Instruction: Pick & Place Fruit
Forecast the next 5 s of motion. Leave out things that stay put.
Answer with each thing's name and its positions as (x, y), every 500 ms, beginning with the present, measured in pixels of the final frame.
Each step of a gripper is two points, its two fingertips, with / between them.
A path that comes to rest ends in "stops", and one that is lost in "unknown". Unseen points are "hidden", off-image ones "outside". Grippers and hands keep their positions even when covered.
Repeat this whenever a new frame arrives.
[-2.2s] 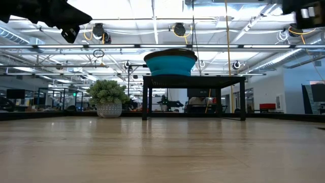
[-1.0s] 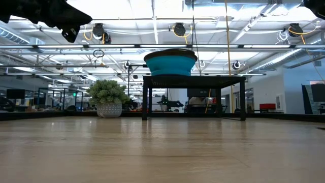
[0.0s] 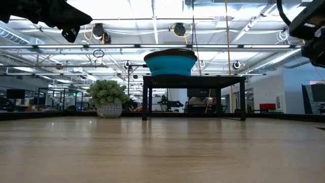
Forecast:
knife with cream handle: hidden hidden hidden hidden (323, 130) (322, 129) (311, 122) (276, 82) (210, 10) (211, 6) (230, 27)
robot's right gripper: outside outside outside outside outside outside outside (264, 90)/(270, 96) (202, 6)/(204, 15) outside/(211, 5) (229, 25)/(230, 30)

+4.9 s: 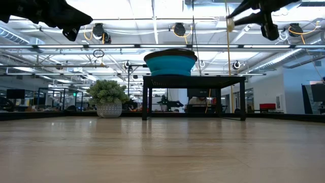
knife with cream handle: (231, 24) (227, 35) (225, 42) (221, 60) (219, 65) (216, 70) (217, 72) (217, 72) (217, 72) (220, 74) (220, 74)
robot's right gripper: (227, 20)/(229, 24) (225, 35)/(227, 39) (221, 40)/(223, 43) (220, 60)/(223, 62) (216, 68)/(220, 69) (215, 70)/(218, 71) (215, 72)/(218, 74) (215, 72)/(218, 74) (215, 72)/(218, 73) (217, 75)/(221, 76) (215, 75)/(219, 77)

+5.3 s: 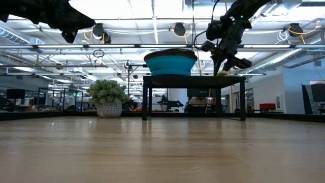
knife with cream handle: (220, 74) (218, 75) (214, 75) stops
robot's right gripper: (215, 76)/(219, 78) (212, 75)/(217, 78) (208, 71)/(212, 74) (211, 70)/(215, 73) (216, 70)/(216, 70) (220, 72)/(220, 72) stops

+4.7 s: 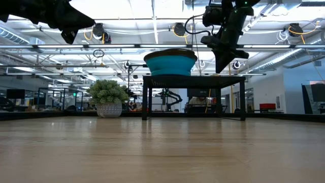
robot's left gripper: (95, 23)/(95, 22) (95, 23)/(95, 22) (95, 23)/(95, 22) (94, 21)/(93, 20) (85, 19)/(84, 18) (85, 20)/(85, 19) (89, 32)/(89, 32) (86, 34)/(86, 34) (86, 40)/(85, 39) (87, 50)/(87, 50) (87, 50)/(87, 50)
robot's right gripper: (218, 72)/(218, 72) (220, 77)/(220, 77) (221, 67)/(221, 67) (232, 29)/(232, 29) (235, 26)/(235, 26) (259, 27)/(259, 27) (252, 51)/(252, 51) (260, 50)/(260, 50) (249, 59)/(249, 59) stops

